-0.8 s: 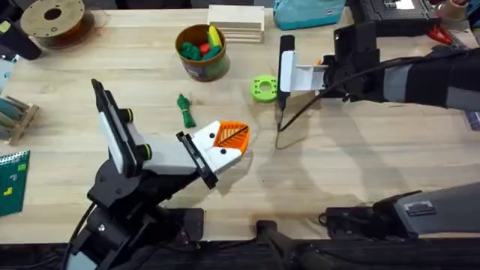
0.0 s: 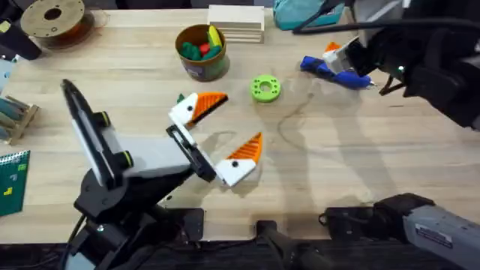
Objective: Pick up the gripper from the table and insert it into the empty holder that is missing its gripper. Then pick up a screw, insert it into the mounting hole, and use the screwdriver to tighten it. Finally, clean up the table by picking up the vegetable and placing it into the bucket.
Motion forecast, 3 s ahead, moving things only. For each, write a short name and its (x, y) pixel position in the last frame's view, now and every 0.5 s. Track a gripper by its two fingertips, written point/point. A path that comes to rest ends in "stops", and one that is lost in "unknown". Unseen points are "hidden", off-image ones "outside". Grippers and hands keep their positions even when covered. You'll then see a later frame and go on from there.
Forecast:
green toy vegetable: (186, 111) (186, 111) (186, 111) (186, 111) (187, 112) (175, 37) (194, 42)
left gripper: (227, 96)/(261, 133) (165, 105)/(214, 106) (150, 111)/(203, 102) (160, 113)/(206, 105) (182, 116)/(191, 115) (172, 37)/(180, 35) (190, 40)/(200, 38)
right gripper: (331, 43)/(329, 45) (319, 50)/(316, 53) (316, 58)/(313, 62) stops

